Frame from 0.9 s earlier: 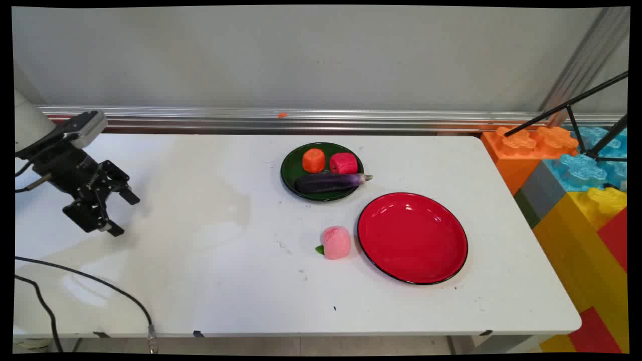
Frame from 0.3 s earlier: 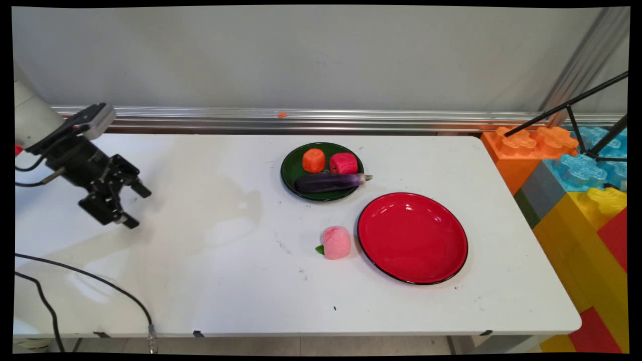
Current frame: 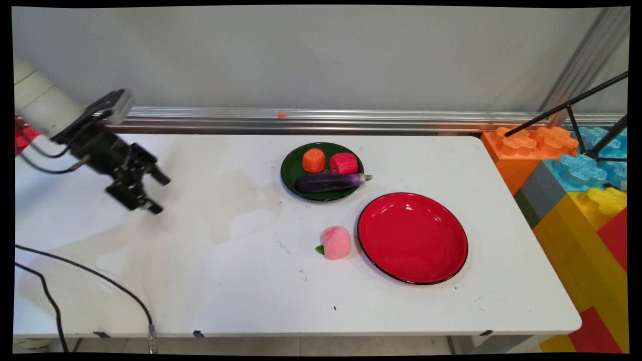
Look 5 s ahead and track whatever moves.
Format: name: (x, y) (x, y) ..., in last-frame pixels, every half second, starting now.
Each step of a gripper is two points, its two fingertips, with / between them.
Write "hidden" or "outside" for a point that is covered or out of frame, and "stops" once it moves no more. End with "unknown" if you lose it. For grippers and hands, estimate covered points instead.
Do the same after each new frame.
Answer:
orange toy fruit: (313, 160) (313, 160) (313, 160) (313, 160) (313, 160) (314, 160) (315, 160) (315, 160) (317, 149) (321, 129) (327, 134)
black robot gripper: (159, 210)/(167, 182) (215, 176)/(214, 152) (263, 156)/(254, 136) (300, 156)/(289, 139) (317, 164)/(309, 146) (322, 168)/(314, 148) (323, 168)/(318, 153) (321, 166)/(318, 154) (322, 154)/(320, 143) (326, 134)/(324, 123) (332, 139)/(330, 126)

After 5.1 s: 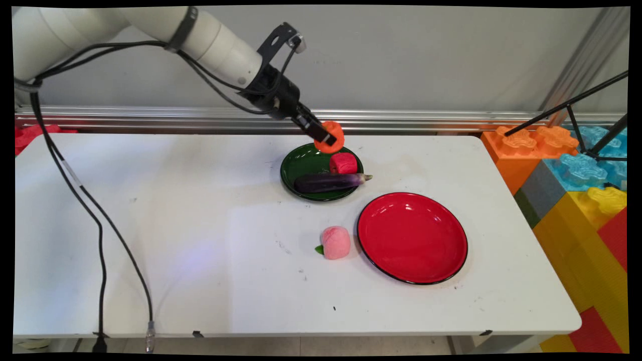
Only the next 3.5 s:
orange toy fruit: (328, 136) (320, 168) (304, 199) (284, 229) (281, 251) (283, 263) stops
black robot gripper: (333, 142)/(331, 128) (322, 174)/(321, 156) (300, 205)/(304, 185) (276, 236)/(286, 213) (273, 259)/(285, 237) (276, 271)/(288, 249) stops

